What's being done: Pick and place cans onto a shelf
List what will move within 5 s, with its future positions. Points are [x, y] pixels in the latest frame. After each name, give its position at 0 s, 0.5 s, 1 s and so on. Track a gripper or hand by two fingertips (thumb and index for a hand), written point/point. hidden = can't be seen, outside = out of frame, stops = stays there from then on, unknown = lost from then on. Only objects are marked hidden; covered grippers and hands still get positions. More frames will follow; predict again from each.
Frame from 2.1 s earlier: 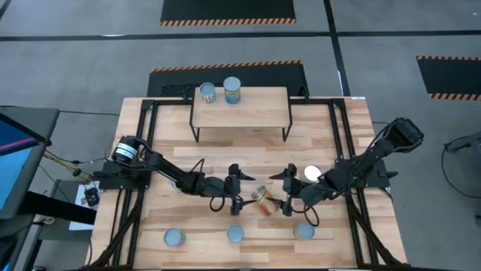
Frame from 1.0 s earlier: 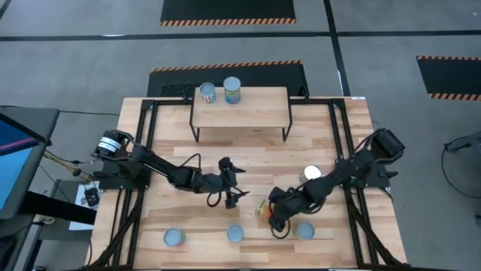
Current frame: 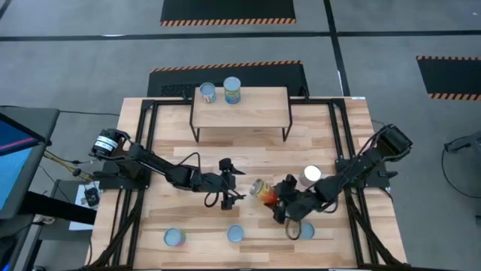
large orange can: [264, 192] [262, 195] [261, 197] [261, 197] [261, 197] [253, 169] [257, 124] [260, 107] [264, 90] stops
human hand: outside outside outside outside outside outside outside outside [257, 262]/[245, 254] [254, 251]/[243, 242] [253, 249]/[241, 241]
robot's left gripper: [246, 175]/[247, 195] [256, 181]/[253, 202] [260, 184]/[255, 206] [264, 188]/[259, 208] [264, 187]/[260, 205] [256, 159]/[258, 175] [257, 113]/[262, 129] [259, 89]/[265, 103] [266, 82]/[270, 95] [264, 79]/[269, 91] [263, 79]/[268, 92]
robot's right gripper: [264, 204]/[269, 190] [260, 207]/[259, 190] [260, 208]/[259, 190] [260, 209]/[259, 191] [260, 209]/[259, 191] [260, 191]/[266, 173] [260, 192]/[265, 176] [251, 197]/[256, 179] stops

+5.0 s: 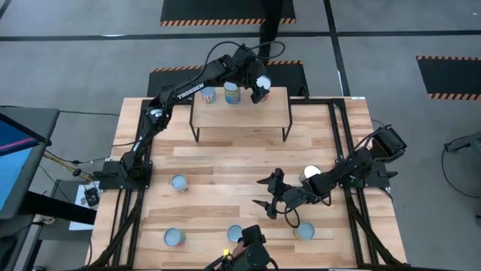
human hand: [253, 249]/[241, 241] [250, 248]/[238, 237] [238, 269]/[225, 263] outside outside outside outside outside outside outside outside
robot's left gripper: [263, 79]/[268, 92] [260, 72]/[267, 89] [254, 65]/[261, 84] [247, 89]/[252, 108] [231, 121]/[236, 139] [224, 149]/[229, 167] [215, 163]/[220, 176] [196, 167]/[201, 182] [177, 171]/[183, 188] [178, 168]/[185, 183] [181, 167]/[189, 181]
robot's right gripper: [252, 201]/[257, 182] [252, 201]/[257, 182] [252, 200]/[257, 181] [252, 197]/[258, 179] [252, 196]/[258, 178] [250, 198]/[256, 180] [249, 188]/[255, 175] stops

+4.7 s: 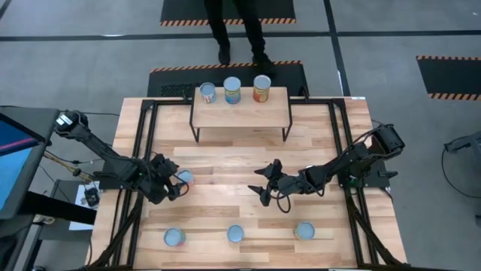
small red and white can: [186, 179] [189, 179] [192, 178] [192, 178] [192, 178] [192, 178] [204, 169] [209, 121] [207, 108] stops
robot's left gripper: [180, 167]/[188, 182] [184, 170]/[190, 185] [191, 165]/[194, 183] [188, 166]/[197, 180] [190, 170]/[199, 184] [192, 170]/[198, 181] [205, 162]/[206, 176] [211, 113]/[213, 128] [208, 101]/[211, 113] stops

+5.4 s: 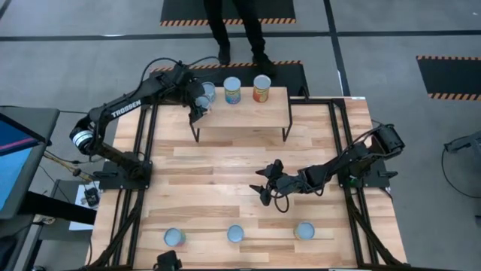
small red and white can: [235, 233] [235, 233] [235, 233] [235, 233] [235, 233] [235, 233] [235, 233] [241, 239] [248, 228] [251, 220] [251, 215]
robot's left gripper: [201, 97]/[207, 111] [198, 99]/[203, 114] [190, 154]/[192, 169] [187, 203]/[181, 223] [221, 204]/[219, 224] [236, 217]/[233, 236] [237, 217]/[232, 239] [241, 223]/[235, 243] [247, 198]/[246, 220] [243, 202]/[241, 223] [237, 195]/[237, 215]
robot's right gripper: [249, 186]/[256, 173] [249, 186]/[256, 172] [249, 186]/[256, 173] [249, 184]/[255, 171] [254, 179]/[261, 167] [256, 182]/[264, 169] [256, 181]/[263, 168] [255, 179]/[263, 167] [255, 179]/[262, 166] [256, 199]/[260, 186] [257, 214]/[264, 200]

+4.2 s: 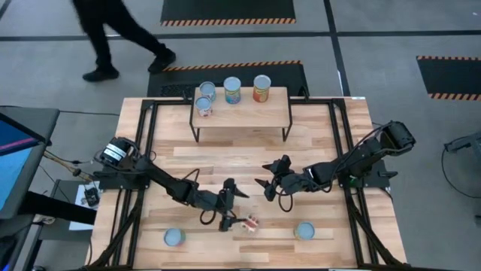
small red and white can: [250, 224] [251, 218] [251, 213] [251, 207] [246, 202] [239, 200] [233, 200] [231, 199] [232, 195] [236, 188] [237, 186]
robot's left gripper: [249, 198]/[247, 220] [240, 196]/[239, 218] [236, 193]/[237, 213] [236, 192]/[237, 212] [235, 191]/[237, 211] [235, 191]/[237, 211] [221, 196]/[228, 213] [222, 190]/[227, 208] [223, 184]/[229, 202] [222, 181]/[228, 199] [222, 181]/[229, 198]
robot's right gripper: [255, 180]/[263, 167] [258, 209]/[262, 195] [257, 218]/[265, 205] [252, 214]/[259, 202] [254, 202]/[258, 195] [252, 205]/[253, 200] [240, 213]/[245, 202] [238, 202]/[244, 188] [232, 198]/[237, 183] stops

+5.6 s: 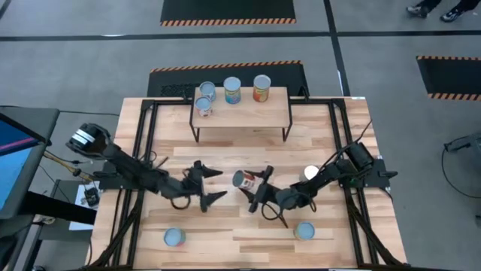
small red and white can: [243, 180] [239, 181] [238, 180] [234, 172] [225, 132] [230, 112] stops
robot's left gripper: [223, 172]/[228, 190] [236, 172]/[236, 190] [239, 172]/[241, 188] [238, 167]/[240, 179] [223, 122]/[229, 134] [229, 104]/[236, 114] [232, 105]/[239, 116] [228, 99]/[238, 113] [216, 109]/[224, 126] [204, 172]/[202, 193] [185, 218]/[176, 238]

